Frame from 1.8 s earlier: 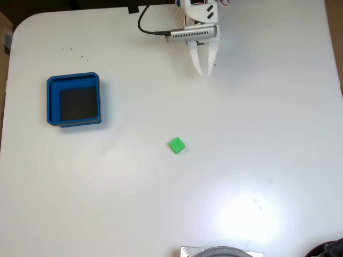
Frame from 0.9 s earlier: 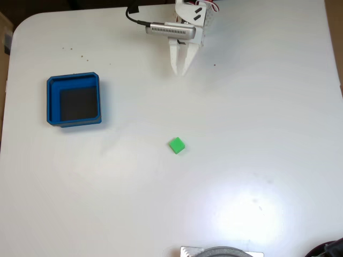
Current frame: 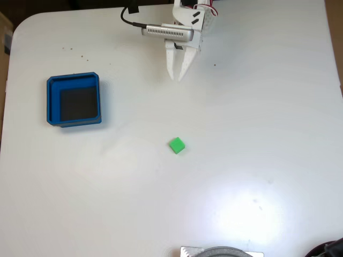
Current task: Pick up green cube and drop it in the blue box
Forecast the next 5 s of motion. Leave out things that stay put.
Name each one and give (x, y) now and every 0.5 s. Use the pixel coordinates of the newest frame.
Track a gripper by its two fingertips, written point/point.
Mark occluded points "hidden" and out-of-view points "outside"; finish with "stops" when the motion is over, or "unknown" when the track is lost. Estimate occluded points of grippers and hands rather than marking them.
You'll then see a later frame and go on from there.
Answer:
white robot gripper: (173, 80)/(179, 81) (170, 87)/(176, 88) (167, 94)/(173, 96) (169, 88)/(175, 90) (166, 97)/(172, 99) (163, 112)/(169, 115) (172, 120)/(177, 123) (181, 129)/(185, 132) (180, 126)/(185, 130) (178, 127)/(185, 132) (171, 133)/(178, 139)

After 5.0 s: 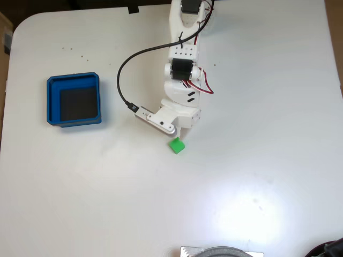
white robot gripper: (171, 133)/(178, 139) (171, 133)/(180, 141) (170, 134)/(180, 144) (171, 137)/(181, 147) (173, 138)/(183, 149) (175, 139)/(185, 149) (175, 139)/(185, 149) (171, 142)/(182, 152) stops

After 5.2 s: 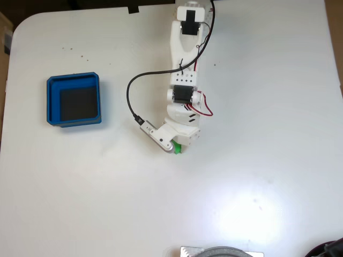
green cube: (177, 146) (174, 147) (170, 131) (165, 128) (153, 120) (118, 97) (83, 77) (77, 75) (80, 83) (76, 87) (72, 91)
white robot gripper: (172, 143)/(182, 153) (169, 143)/(178, 153) (166, 128)/(176, 137) (160, 127)/(172, 134) (147, 119)/(160, 126) (112, 95)/(124, 105) (80, 73)/(88, 85) (74, 71)/(79, 83) (77, 79)/(82, 91) (73, 83)/(78, 95) (69, 87)/(74, 99)

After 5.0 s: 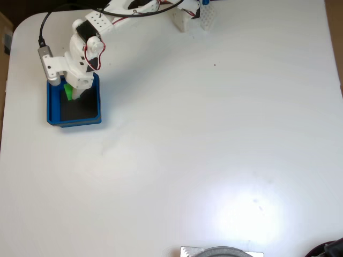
green cube: (72, 91) (75, 106) (77, 112) stops
white robot gripper: (69, 87)/(74, 99) (69, 87)/(74, 99) (69, 86)/(73, 99) (69, 85)/(73, 99) (74, 65)/(78, 77) (83, 33)/(86, 41) (92, 0)/(94, 5) (108, 7)/(110, 11) (123, 13)/(126, 17) (120, 29)/(123, 33) (119, 38)/(122, 42)

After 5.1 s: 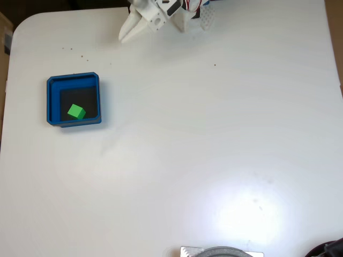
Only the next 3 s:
white robot gripper: (120, 40)/(122, 43) (130, 52)/(133, 55) (173, 67)/(179, 67) (205, 74)/(211, 74) (218, 73)/(224, 72) stops

